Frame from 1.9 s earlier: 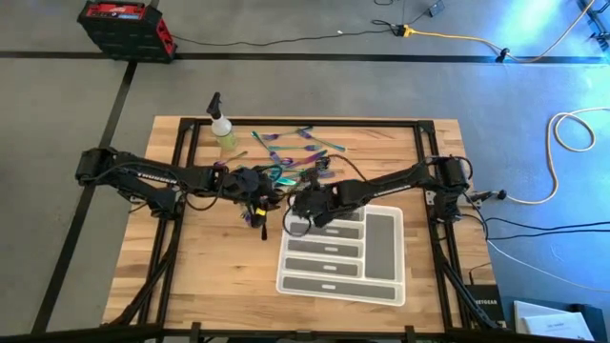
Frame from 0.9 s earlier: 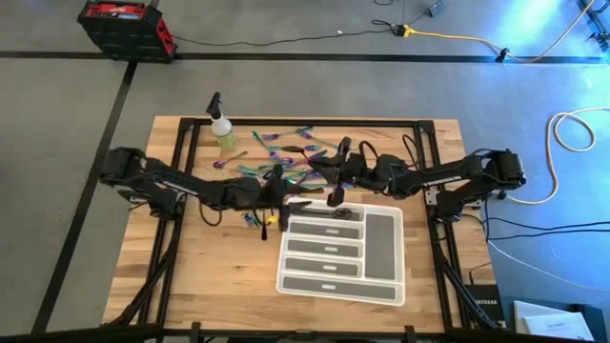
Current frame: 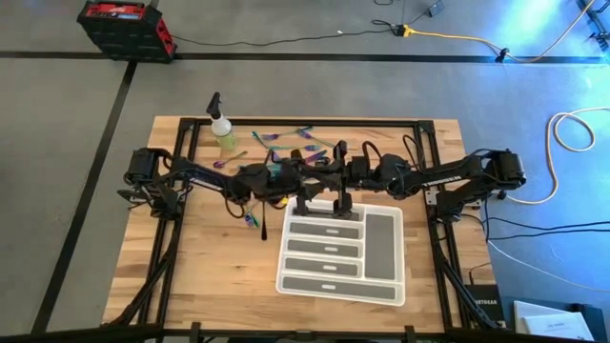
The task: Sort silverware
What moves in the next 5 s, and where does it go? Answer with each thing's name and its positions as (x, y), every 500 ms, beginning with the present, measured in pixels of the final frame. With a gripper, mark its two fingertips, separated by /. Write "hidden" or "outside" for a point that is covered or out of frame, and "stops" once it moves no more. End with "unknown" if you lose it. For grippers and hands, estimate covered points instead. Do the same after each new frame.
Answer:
large dark spoon: (308, 171) (308, 171) (308, 171) (308, 171) (309, 171) (315, 174) (304, 191) (310, 193) stops
robot's left gripper: (331, 171)/(332, 181) (331, 169)/(332, 177) (332, 174)/(332, 175) (332, 176)/(332, 176) (332, 177)/(332, 177) (328, 183)/(328, 183) (303, 192)/(303, 192) (300, 198)/(300, 198) (296, 198)/(296, 198) (296, 202)/(296, 202) (294, 204)/(294, 204)
robot's right gripper: (309, 171)/(309, 171) (309, 172)/(309, 172) (309, 172)/(309, 172) (308, 173)/(308, 172) (309, 178)/(309, 169) (321, 166)/(324, 155) (327, 167)/(330, 157) (355, 139)/(362, 132) (341, 177)/(344, 169) (324, 195)/(324, 192) (307, 188)/(307, 188)

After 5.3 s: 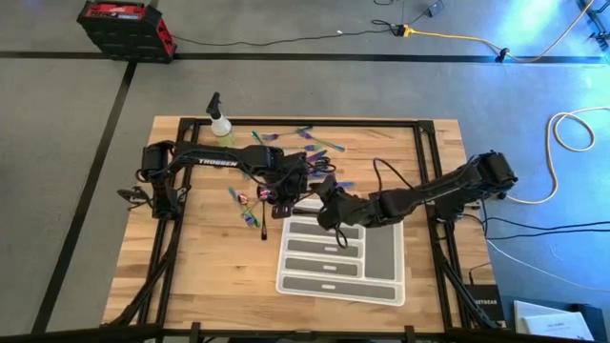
large dark spoon: (313, 192) (313, 194) (314, 198) (314, 201) (315, 202) (319, 204) (323, 208) stops
robot's left gripper: (293, 205)/(293, 205) (292, 206)/(292, 206) (291, 205)/(291, 205) (291, 203)/(291, 203) (291, 208)/(291, 208) (298, 207)/(298, 207) (295, 208)/(295, 208) (297, 210)/(297, 210) (298, 214)/(298, 214) stops
robot's right gripper: (310, 185)/(310, 185) (316, 182)/(316, 182) (322, 184)/(322, 184) (326, 189)/(326, 189) (342, 173)/(342, 173) (349, 169)/(349, 169) (359, 169)/(359, 169) stops

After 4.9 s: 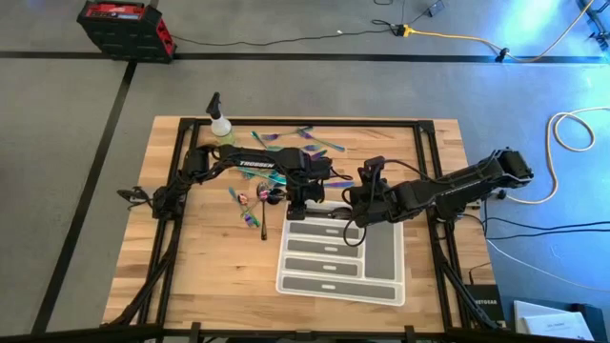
robot's left gripper: (300, 212)/(300, 216) (300, 208)/(300, 212) (308, 209)/(307, 214) (310, 199)/(309, 204) (297, 179)/(297, 183) (269, 182)/(270, 186) (259, 188)/(262, 191) (255, 194)/(258, 198) (251, 197)/(256, 205) (254, 199)/(259, 206) (257, 202)/(258, 204)

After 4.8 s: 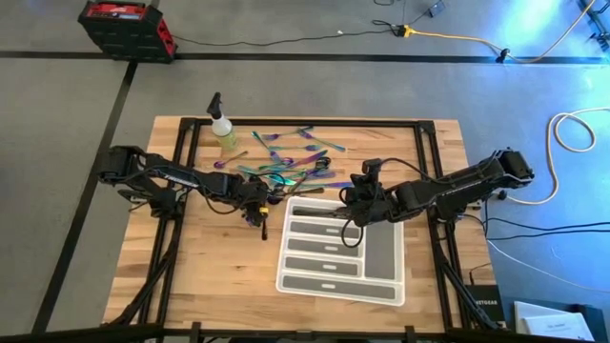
small iridescent spoon: (255, 204) (255, 204) (255, 199) (260, 195) (276, 198) (305, 207) (312, 221) (311, 224) stops
robot's left gripper: (256, 200)/(259, 205) (258, 203)/(258, 203) (259, 195)/(259, 195) (269, 189)/(269, 189) (293, 196)/(293, 196) (313, 209)/(313, 209) (318, 223)/(318, 223) (314, 225)/(314, 225) (315, 223)/(314, 227) (315, 204)/(315, 208) (257, 184)/(261, 186)
robot's right gripper: (351, 176)/(351, 176) (351, 176)/(351, 176) (351, 176)/(351, 176) (351, 175)/(351, 175) (351, 171)/(351, 171) (362, 149)/(362, 149) stops

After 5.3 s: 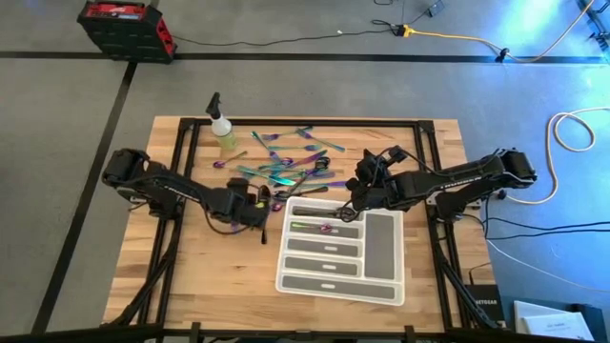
small iridescent spoon: hidden hidden hidden hidden hidden hidden hidden (264, 193) (295, 198) (312, 224) (312, 225)
robot's left gripper: (248, 195)/(252, 195) (248, 199)/(252, 199) (248, 207)/(252, 206) (244, 206)/(248, 205) (244, 208)/(248, 207) (242, 206)/(242, 206) (242, 200)/(242, 200) (272, 189)/(272, 189) (302, 200)/(302, 200) (319, 227)/(319, 227) (318, 227)/(318, 227)

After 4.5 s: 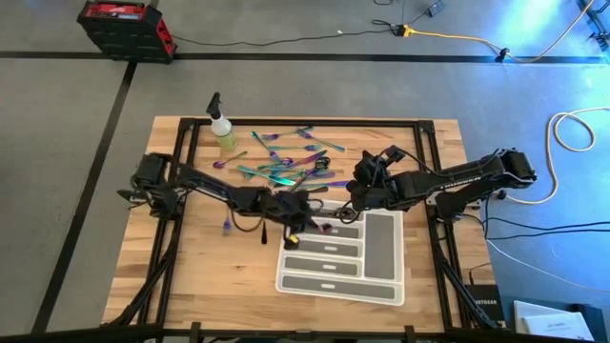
robot's left gripper: (319, 227)/(319, 227) (318, 227)/(318, 227) (317, 226)/(317, 226) (317, 221)/(317, 224) (315, 179)/(316, 183) (283, 169)/(285, 173) (266, 186)/(270, 187) (260, 203)/(264, 203) (262, 208)/(266, 208) (264, 209)/(267, 210) (257, 209)/(261, 211)
robot's right gripper: (364, 152)/(364, 152) (364, 152)/(364, 152) (364, 153)/(364, 153) (363, 153)/(363, 153) (362, 154)/(362, 154) (362, 157)/(362, 157) (361, 159)/(361, 159) (360, 160)/(360, 160) (357, 160)/(357, 160) stops

